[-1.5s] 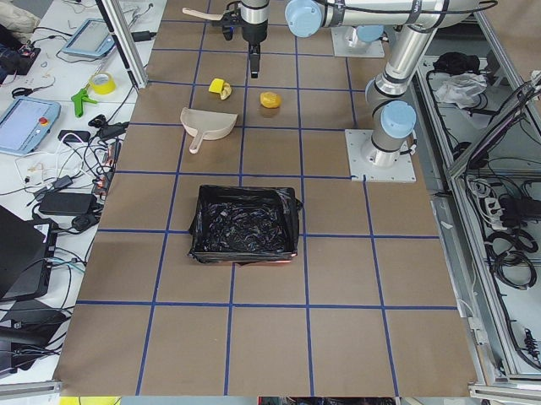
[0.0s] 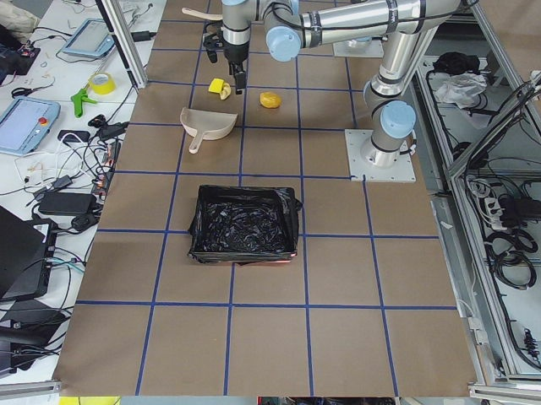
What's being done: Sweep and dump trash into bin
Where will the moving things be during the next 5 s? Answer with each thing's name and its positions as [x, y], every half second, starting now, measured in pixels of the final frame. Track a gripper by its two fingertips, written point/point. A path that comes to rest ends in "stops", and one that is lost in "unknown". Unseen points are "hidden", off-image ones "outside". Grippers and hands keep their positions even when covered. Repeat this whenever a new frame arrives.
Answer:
beige hand brush with black bristles: [214, 18] [214, 18] [214, 18] [214, 18] [214, 18] [214, 18] [214, 18] [213, 18] [211, 18] [209, 29] [207, 40]
robot's left gripper: [239, 94]/[233, 76] [246, 102]/[228, 90] [238, 114]/[215, 107] [215, 126]/[192, 120] [205, 137]/[183, 131] [207, 143]/[185, 138] [206, 145]/[187, 142] [200, 141]/[192, 140] [197, 139]/[190, 137] [198, 135]/[190, 133] [202, 133]/[194, 131]
robot's right gripper: outside outside [192, 13]/[195, 4] [192, 17]/[195, 9] [191, 17]/[194, 11] [190, 18]/[192, 12] [190, 18]/[192, 13] [191, 18]/[192, 15] [188, 16]/[189, 14] [183, 23]/[185, 20] [182, 37]/[184, 34]

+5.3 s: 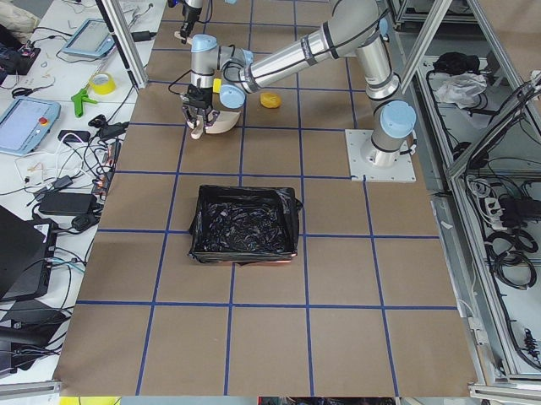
beige dustpan: [211, 119] [211, 119] [211, 120] [211, 120] [211, 120] [211, 120] [211, 120] [211, 119] [211, 119] [217, 115] [230, 118]
beige hand brush with black bristles: [205, 46] [207, 54] [208, 62] [209, 70] [207, 79] [205, 88] [205, 92] [215, 76] [225, 60] [251, 48] [266, 50]
robot's left gripper: [203, 135]/[195, 133] [204, 137]/[196, 135] [204, 138]/[197, 136] [204, 138]/[196, 136] [204, 138]/[196, 137] [204, 138]/[197, 137] [204, 138]/[197, 137] [204, 138]/[197, 137] [205, 137]/[197, 136] [211, 133]/[204, 132] [228, 139]/[220, 138]
robot's right gripper: [183, 43]/[185, 40] [187, 54]/[189, 52] [191, 64]/[193, 61] [188, 68]/[190, 66] [186, 74]/[189, 72] [180, 81]/[183, 79] [181, 88]/[185, 86] [186, 84]/[189, 82] [199, 62]/[202, 59] [227, 44]/[228, 41] [246, 43]/[248, 41]

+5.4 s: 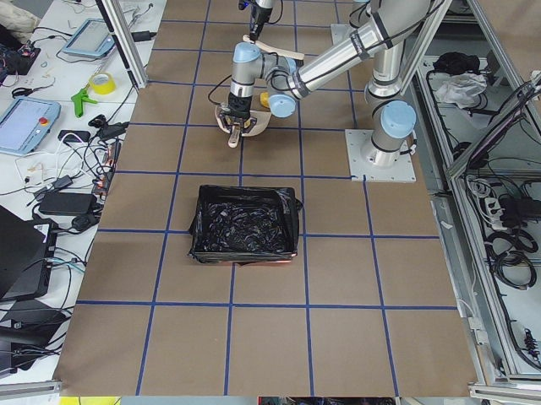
beige dustpan: [242, 121] [253, 125] [257, 126] [258, 126] [258, 126] [258, 126] [258, 126] [258, 126] [258, 126] [257, 124] [256, 121]
beige hand brush with black bristles: [276, 53] [270, 62] [266, 70] [264, 78] [260, 84] [256, 91] [253, 96] [255, 97] [256, 97] [254, 89] [248, 71]
orange-yellow potato-like lump: [270, 100] [270, 100] [270, 100] [270, 100] hidden hidden hidden hidden hidden [266, 114] [265, 112]
robot's left gripper: [243, 143]/[235, 141] [255, 144]/[247, 143] stops
robot's right gripper: [251, 49]/[253, 47] [245, 59]/[247, 56] [244, 67]/[246, 64] [241, 73]/[243, 70] [236, 82]/[238, 79] [230, 90]/[233, 87] [229, 96]/[232, 93] [231, 99]/[234, 96] [232, 94]/[235, 91] [234, 93]/[236, 89] [230, 83]/[232, 80]

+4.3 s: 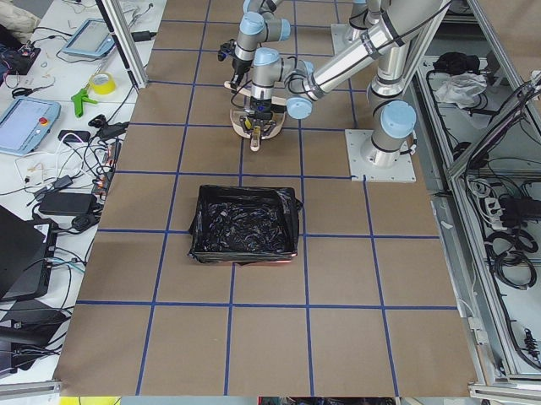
beige dustpan: [258, 126] [256, 123] [255, 120] [248, 113] [236, 102] [225, 107] [220, 121] [238, 159] [250, 194] [247, 209] [243, 223]
beige hand brush with black bristles: [257, 97] [251, 78] [245, 60] [239, 40] [233, 19] [222, 13] [212, 12] [213, 15] stops
yellow sponge block: [249, 122] [248, 120] [246, 118] hidden hidden hidden [208, 122] [223, 157] hidden hidden hidden
orange-yellow potato-like lump: [266, 116] [266, 113] [265, 110] [259, 103] [248, 93] [240, 102] [238, 120] [256, 159] [268, 193] [264, 207] [261, 220]
robot's left gripper: [259, 145]/[251, 144] [258, 144]/[250, 143] [257, 143]/[249, 142] [253, 134]/[245, 134] [237, 128]/[229, 127] [220, 138]/[211, 137] [222, 163]/[212, 162] [234, 199]/[223, 197] [238, 231]/[227, 228] [234, 259]/[223, 254] [221, 270]/[211, 264]
robot's right gripper: [234, 93]/[236, 90] [232, 90]/[234, 87] [225, 67]/[227, 63] [215, 36]/[216, 32] [207, 17]/[208, 14] [198, 11]/[199, 8] [189, 10]/[190, 8] [190, 15]/[191, 12] [191, 17]/[192, 14] stops

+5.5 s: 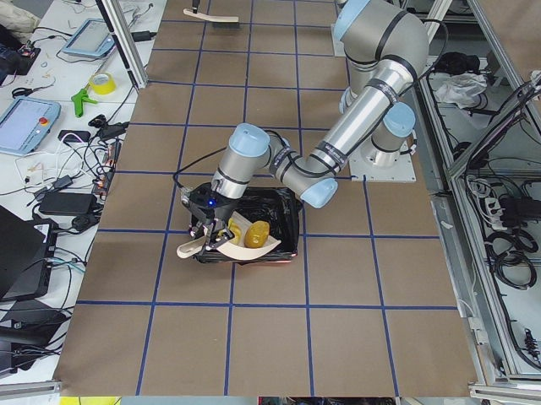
beige dustpan: [239, 238] [230, 235] [220, 233] [213, 223] [215, 190] [214, 166] [212, 144] [209, 128] [205, 126] stops
yellow sponge block: [227, 229] [233, 221] [239, 213] [244, 208] stops
pale curved food slice: [234, 234] [241, 230] [249, 226] [254, 223] stops
orange-yellow potato-like lump: [257, 235] [262, 234] [267, 234] stops
robot's left gripper: [198, 251]/[190, 243] [189, 244]/[183, 236] [182, 236]/[176, 227] [171, 221]/[166, 213] [173, 195]/[167, 187] [180, 166]/[173, 160] [192, 152]/[184, 148] [199, 152]/[191, 150] [201, 150]/[193, 149] [202, 152]/[194, 152] [204, 152]/[196, 152]
robot's right gripper: [195, 12]/[197, 3] [199, 7]/outside outside outside outside outside stops

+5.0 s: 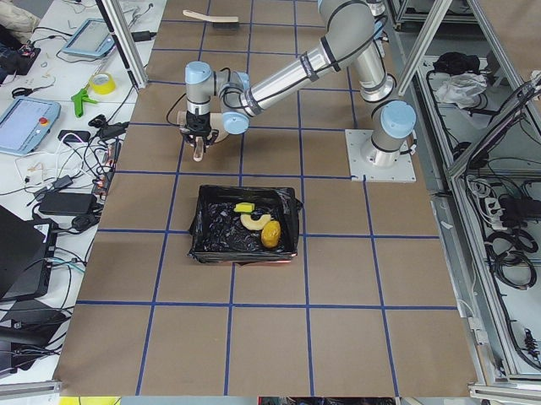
robot's left gripper: [204, 152]/[196, 152] [206, 151]/[198, 150] [209, 149]/[195, 148] [207, 141]/[189, 136] [202, 124]/[184, 111] [202, 114]/[190, 98] [210, 107]/[202, 88] [220, 109]/[216, 92] [236, 92]/[235, 76] [247, 81]/[246, 63] [250, 81]/[251, 64]

